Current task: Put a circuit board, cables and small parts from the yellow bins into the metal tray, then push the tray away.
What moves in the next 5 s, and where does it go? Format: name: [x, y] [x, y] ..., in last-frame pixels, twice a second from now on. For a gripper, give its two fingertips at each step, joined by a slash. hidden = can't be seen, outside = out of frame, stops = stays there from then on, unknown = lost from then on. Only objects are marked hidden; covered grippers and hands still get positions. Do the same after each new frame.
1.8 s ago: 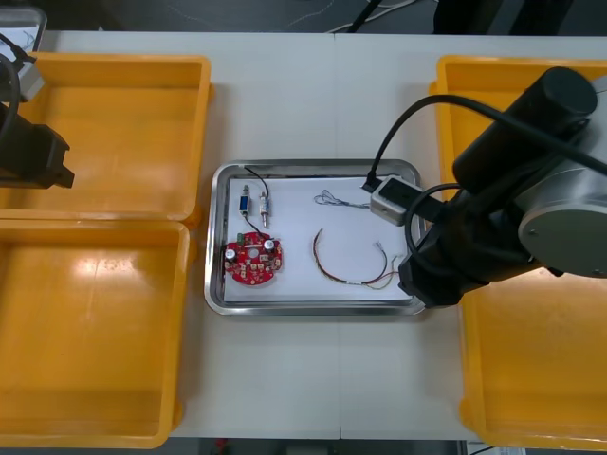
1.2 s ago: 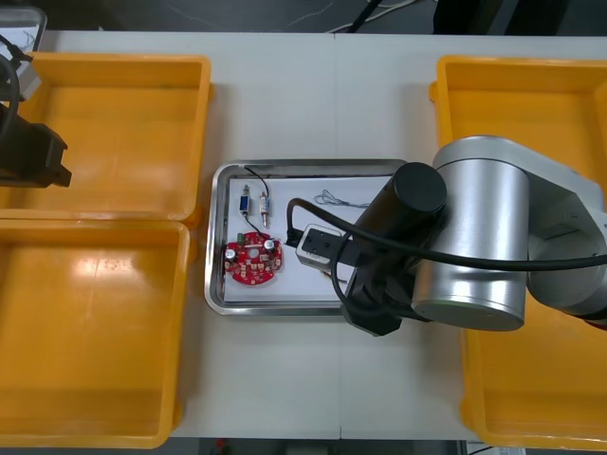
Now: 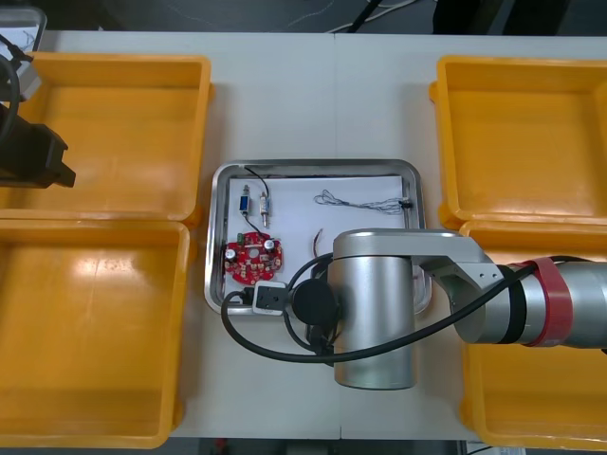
metal tray with electronic parts: [317, 237] [317, 237] [317, 237] [317, 235] [318, 229] [314, 213] [322, 198] [317, 173] [321, 159] [322, 148] [322, 136]
robot's right gripper: [321, 323]/[324, 290] [323, 324]/[326, 292] [320, 326]/[322, 295] [320, 317]/[320, 309] [319, 308]/[320, 300] [318, 288]/[318, 280] [325, 272]/[325, 264] [319, 243]/[319, 236] [324, 229]/[324, 221] [326, 216]/[326, 209] [323, 201]/[323, 194]

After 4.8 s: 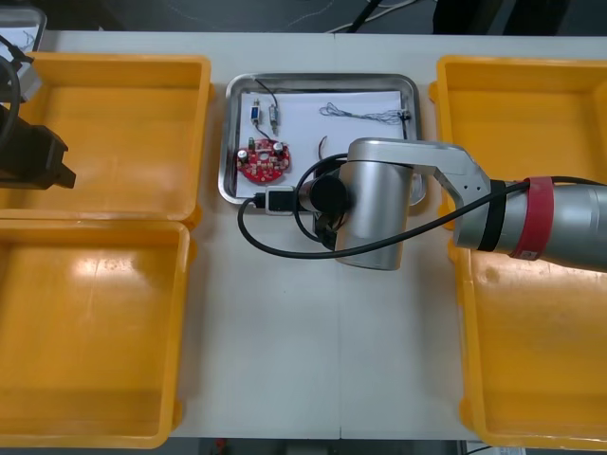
metal tray with electronic parts: [322, 139] [322, 130] [321, 121] [319, 112] [319, 105] [317, 98] stops
robot's right gripper: [325, 206]/[325, 199] [323, 196]/[323, 189] [322, 188]/[322, 181] [317, 179]/[318, 172] [316, 169]/[316, 162] [317, 159]/[317, 152] [316, 158]/[316, 151] [314, 172]/[315, 144] [317, 178]/[317, 149] [313, 193]/[313, 161] [322, 198]/[327, 164]

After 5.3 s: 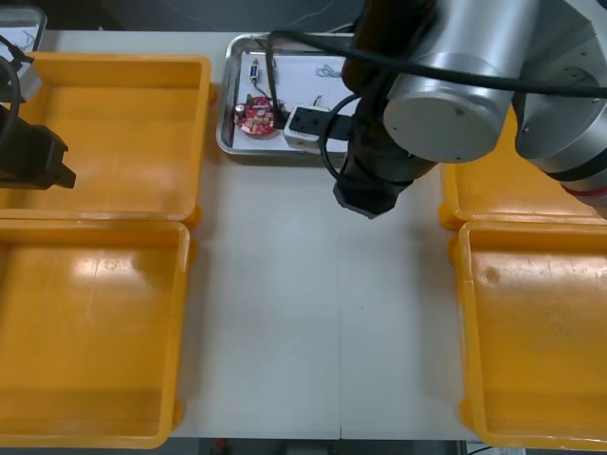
robot's right gripper: [349, 203]/[362, 170] [421, 213]/[444, 186] [500, 240]/[534, 226] [570, 262]/outside outside outside [603, 259]/outside [585, 262]/outside [574, 265]/outside stops

